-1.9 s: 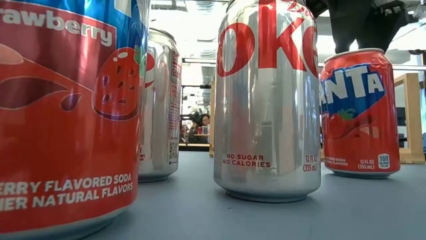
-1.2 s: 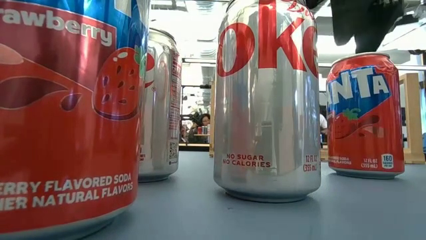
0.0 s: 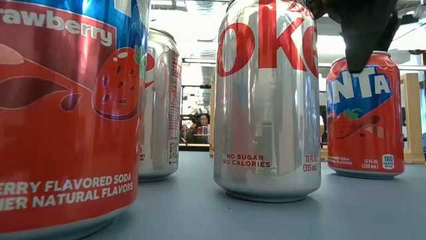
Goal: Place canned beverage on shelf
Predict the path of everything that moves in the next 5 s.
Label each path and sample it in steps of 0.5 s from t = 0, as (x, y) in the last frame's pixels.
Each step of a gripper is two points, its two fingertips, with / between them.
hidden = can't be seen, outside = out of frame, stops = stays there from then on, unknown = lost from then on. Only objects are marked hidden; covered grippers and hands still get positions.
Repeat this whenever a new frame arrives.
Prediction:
red strawberry Fanta can: (365, 115) (344, 99) (323, 83) (303, 80) hidden hidden hidden hidden hidden hidden hidden
robot's left gripper: (146, 26)/outside (145, 26)/outside (147, 26)/(125, 2) (148, 28)/(129, 6) (149, 30)/(134, 11) (150, 31)/(135, 13) (150, 31)/(137, 14) (150, 31)/(137, 14) (154, 26)/(142, 9) stops
robot's right gripper: (365, 74)/(372, 83) (374, 55)/(374, 64) (340, 49)/(338, 55) (313, 77)/(311, 78) (311, 102)/(307, 102) (305, 108)/(303, 108) (305, 108)/(302, 109) (311, 113)/(308, 114) stops

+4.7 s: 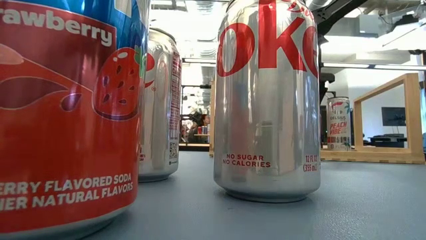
robot's right gripper: (312, 114)/(307, 115) (313, 114)/(307, 115) (313, 114)/(305, 115) (312, 114)/(302, 115) (311, 114)/(302, 115) (311, 114)/(302, 115) (308, 110)/(298, 110) (298, 88)/(294, 93) (302, 98)/(302, 98) (305, 106)/(305, 106) (297, 107)/(297, 107)

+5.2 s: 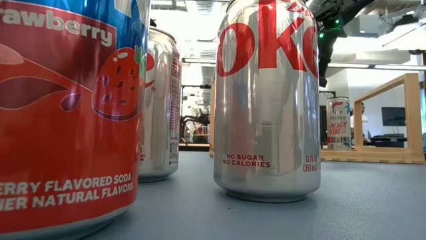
robot's left gripper: (157, 22)/(145, 4) (157, 22)/(145, 4) (155, 20)/outside (151, 21)/outside (151, 22)/outside (149, 25)/outside (149, 24)/outside (150, 24)/outside (150, 25)/outside (149, 30)/(131, 3) (149, 31)/(131, 4)
robot's right gripper: (299, 113)/(299, 113) (300, 97)/(300, 97) (288, 70)/(286, 74) (271, 109)/(256, 108) (266, 136)/(244, 128) (268, 146)/(248, 138) (278, 133)/(265, 127) (295, 123)/(286, 120) (294, 112)/(274, 107) (292, 140)/(268, 133) (292, 158)/(270, 150)

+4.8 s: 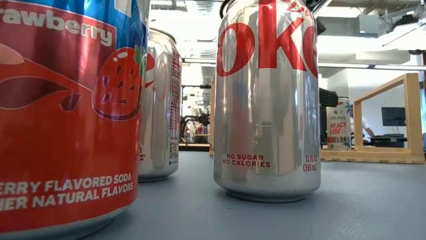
robot's left gripper: (149, 31)/(131, 4) (149, 31)/(131, 4) (149, 31)/(131, 4) (152, 29)/(136, 4) (153, 29)/(139, 5) (176, 13)/outside (251, 18)/outside (268, 63)/(269, 54) (269, 60)/(269, 58) (272, 71)/(272, 70) (272, 73)/(270, 71)
robot's right gripper: (290, 153)/(267, 146) (298, 147)/(280, 138) (309, 109)/(286, 96) (313, 109)/(294, 102) (309, 120)/(287, 104) (303, 115)/(280, 105) (296, 110)/(274, 98) (294, 113)/(272, 100) (294, 113)/(272, 101) (295, 115)/(272, 104) (295, 115)/(272, 105)

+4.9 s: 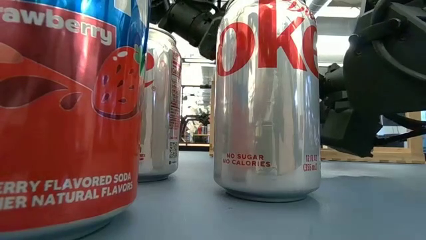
red strawberry Fanta can: hidden hidden hidden hidden (290, 90) (291, 87) (293, 84) (266, 104) (239, 125) (217, 141) (218, 141)
wooden shelf: (314, 124) (314, 124) (314, 124) (314, 124) (314, 124) (314, 124) (314, 124) (311, 123) (308, 122) stops
robot's left gripper: (273, 71)/(271, 70) (266, 78)/(269, 58) (273, 66)/(265, 33) (272, 64)/(264, 32) (280, 74)/(274, 40) (270, 87)/(265, 52) (266, 90)/(262, 56) (266, 91)/(262, 57) (226, 92)/(228, 69) (193, 35)/(190, 9) (206, 93)/(215, 77)
robot's right gripper: (295, 116)/(272, 106) (295, 107)/(273, 95) (296, 96)/(275, 83) (292, 89)/(272, 72) (289, 83)/(268, 64) (289, 80)/(268, 61) (290, 79)/(269, 59) (291, 78)/(270, 56) (282, 29)/outside (292, 18)/(299, 5) (424, 109)/(425, 107)

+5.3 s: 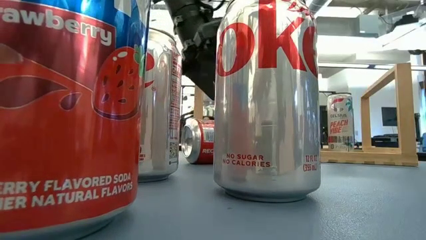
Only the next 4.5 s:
robot's left gripper: (217, 95)/(228, 88) (221, 119)/(231, 117) (221, 137)/(232, 133) (224, 153)/(234, 150) (255, 112)/(266, 100) outside outside outside outside outside
robot's right gripper: outside outside (421, 153)/outside (414, 157)/(420, 149) (389, 132)/(396, 130) (377, 80)/(381, 90) outside outside outside outside

